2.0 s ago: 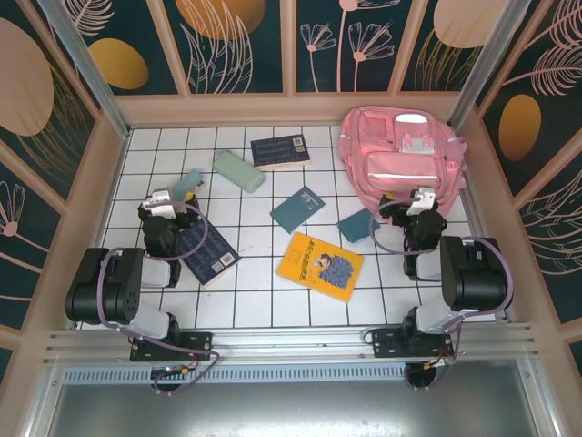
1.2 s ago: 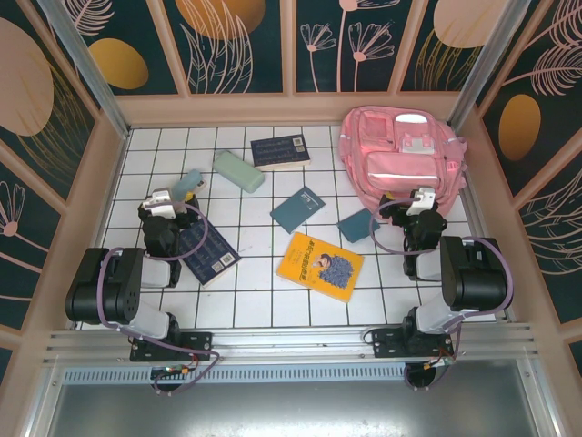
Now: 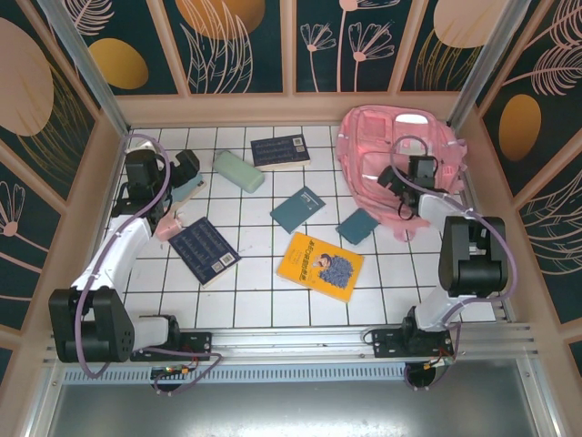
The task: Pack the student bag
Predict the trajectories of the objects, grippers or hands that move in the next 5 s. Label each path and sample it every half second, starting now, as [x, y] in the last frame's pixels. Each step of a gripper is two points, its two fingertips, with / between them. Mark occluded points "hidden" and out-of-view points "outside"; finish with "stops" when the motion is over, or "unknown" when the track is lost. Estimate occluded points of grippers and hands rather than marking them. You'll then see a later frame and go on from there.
pink backpack: [399, 166] [376, 167] [353, 168] [353, 168] [353, 167] [352, 164] [348, 162] [348, 159] [344, 158] stops
thick navy book: [280, 152] [273, 149] [266, 147] stops
teal notebook: [297, 209] [272, 208] [246, 207] stops
teal wallet: [357, 227] [306, 229] [256, 230] stops
robot's left gripper: [162, 172]/[188, 157] [169, 176]/[194, 160] [216, 186]/[239, 175] [276, 194]/[297, 188] [291, 207]/[304, 202] [297, 185]/[298, 184] [281, 181]/[282, 181] [274, 175]/[287, 174] [310, 181]/[323, 184] [341, 206]/[349, 211] [344, 209]/[351, 214]
robot's right gripper: [386, 177]/[410, 194] [295, 176]/[320, 186] [284, 176]/[311, 183] [374, 185]/[396, 199] [387, 198]/[400, 212] [395, 192]/[395, 192] [373, 206]/[373, 206] [369, 202]/[370, 202] stops

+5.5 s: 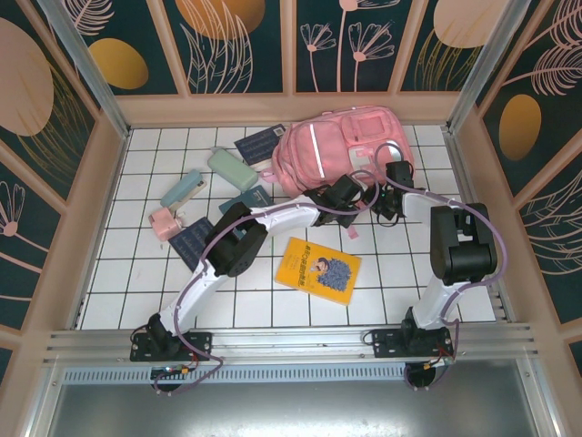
pink backpack: [342, 157] [340, 159] [338, 162] [336, 164] [348, 165] [359, 167] [363, 169] [371, 168] stops
robot's left gripper: [346, 209]/[347, 209] [334, 205]/[335, 205] [300, 203]/[301, 203] [290, 202]/[290, 202] [296, 200]/[297, 200] [329, 208]/[330, 209] [328, 220]/[329, 220] [308, 208]/[309, 209] [298, 186]/[298, 186] [325, 210]/[325, 210] [353, 219]/[354, 219]
robot's right gripper: [368, 202]/[368, 202] [369, 200]/[369, 201] [372, 202]/[372, 202] [377, 201]/[377, 201] [385, 183]/[396, 194] [372, 188]/[388, 209] [349, 209]/[355, 219] [367, 213]/[367, 213] [381, 206]/[381, 206] [409, 194]/[415, 201] [399, 206]/[411, 223]

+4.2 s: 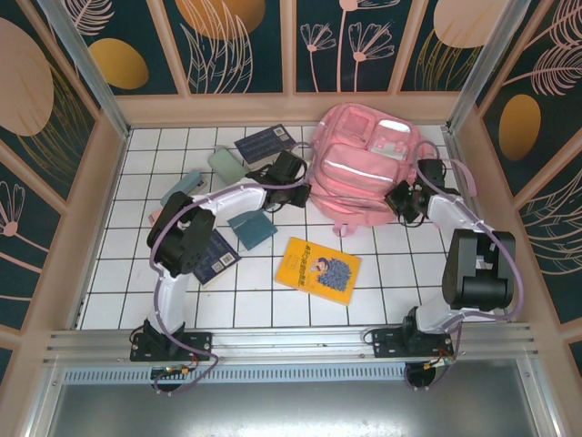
pink backpack: [366, 166] [368, 168] [370, 171] [372, 174] [379, 173] [381, 173] [370, 175] [356, 178] [356, 178] [354, 177] [354, 173]
robot's left gripper: [302, 194]/[302, 194] [342, 214]/[343, 215] [353, 220]/[354, 221] [345, 221]/[346, 221] [317, 185]/[318, 185] [318, 181]/[318, 181] [307, 164]/[308, 164] [288, 153]/[299, 154] [258, 142]/[289, 144] [227, 171]/[258, 166] [222, 202]/[250, 193]
robot's right gripper: [389, 202]/[389, 202] [415, 186]/[426, 202] [380, 215]/[391, 233] [378, 224]/[378, 224] [393, 225]/[394, 225] [390, 222]/[390, 222] [330, 218]/[330, 218] [297, 207]/[300, 209] [290, 197]/[306, 202] [310, 206]/[327, 208] [298, 186]/[315, 188]

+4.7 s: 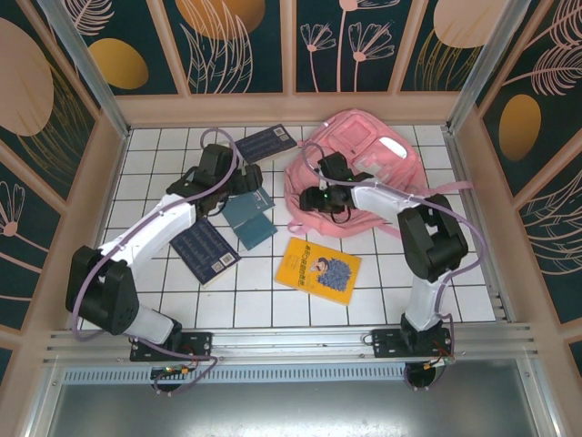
yellow illustrated book: [318, 270] [318, 270] [318, 270] [317, 270] [313, 268] [308, 266] [304, 264] [299, 263] [298, 261] [298, 255] [306, 244]
robot's left gripper: [224, 180]/[254, 174] [225, 212]/[251, 203] [262, 238]/[276, 236] [276, 286]/[281, 286] [281, 288]/[283, 288] [268, 252]/[270, 251] [257, 237]/[266, 235] [267, 269]/[276, 268] [276, 266]/[279, 265] [275, 263]/[278, 262] [266, 259]/[280, 257]
robot's right gripper: [305, 205]/[322, 206] [300, 182]/[319, 184] [331, 220]/[350, 224] [338, 243]/[354, 246] [332, 250]/[347, 253] [315, 253]/[329, 255] [309, 254]/[326, 257] [312, 256]/[328, 259] [312, 256]/[323, 259] [299, 254]/[306, 257] [309, 252]/[312, 253]

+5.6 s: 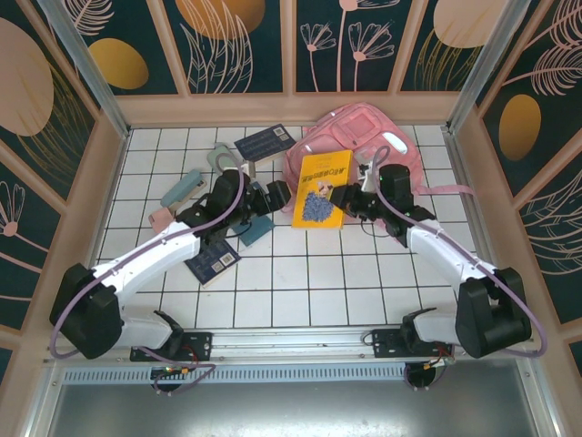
pink backpack: [353, 165] [353, 165] [353, 165] [353, 165] [353, 165] [353, 165] [353, 165] [353, 165] [347, 165] [341, 166] [334, 166]
yellow illustrated book: [323, 189] [313, 170] [312, 165] [300, 161] [272, 160] [258, 170] [255, 173] [252, 176] [271, 172] [295, 166] [320, 160]
robot's left gripper: [260, 199]/[285, 190] [279, 181]/[292, 170] [291, 170]/[295, 163] [291, 165]/[292, 164] [254, 161]/[255, 160] [239, 177]/[241, 176] [236, 178]/[237, 176] [236, 180]/[237, 178] [241, 183]/[243, 181] [255, 175]/[257, 173] [300, 162]/[302, 160]
robot's right gripper: [327, 196]/[329, 198] [321, 175]/[322, 177] [320, 169]/[320, 171] [320, 164]/[323, 169] [328, 175]/[339, 177] [313, 181]/[325, 178] [314, 184]/[326, 180] [318, 178]/[319, 178] [317, 149]/[318, 149] [325, 133]/[326, 133] [326, 127]/[326, 127]

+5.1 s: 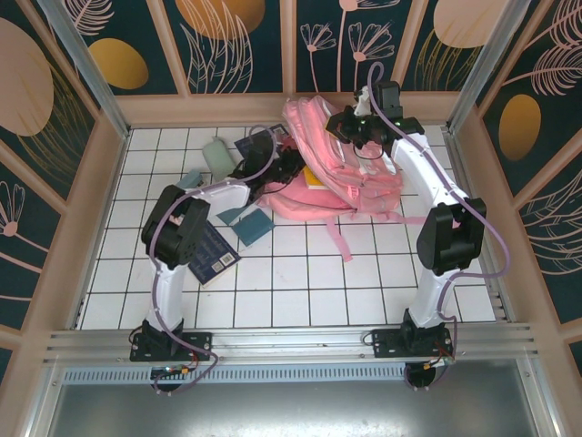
pink backpack: [333, 167] [331, 167] [332, 167] [337, 171] [346, 173] [351, 173] stops
large navy book: [205, 251] [205, 251] [205, 251] [205, 251] [205, 251] [205, 251] [205, 251] [205, 251] [206, 249] [206, 243] [210, 240]
robot's left gripper: [307, 160]/[308, 158] [336, 166]/[338, 164] [330, 172]/[342, 162] [287, 169]/[303, 156] [231, 190]/[250, 175] [185, 237]/[203, 220] [184, 272]/[192, 263] [189, 278]/[195, 271] [195, 272]/[199, 268] [199, 269]/[201, 267] [197, 265]/[205, 255]
robot's right gripper: [326, 127]/[326, 128] [327, 125]/[328, 125] [332, 126]/[333, 126] [333, 139]/[333, 139] [332, 158]/[334, 159] [290, 173]/[302, 176] [227, 221]/[238, 220] [218, 242]/[228, 240] [220, 242]/[230, 240] [210, 245]/[216, 245] [223, 239]/[225, 239]

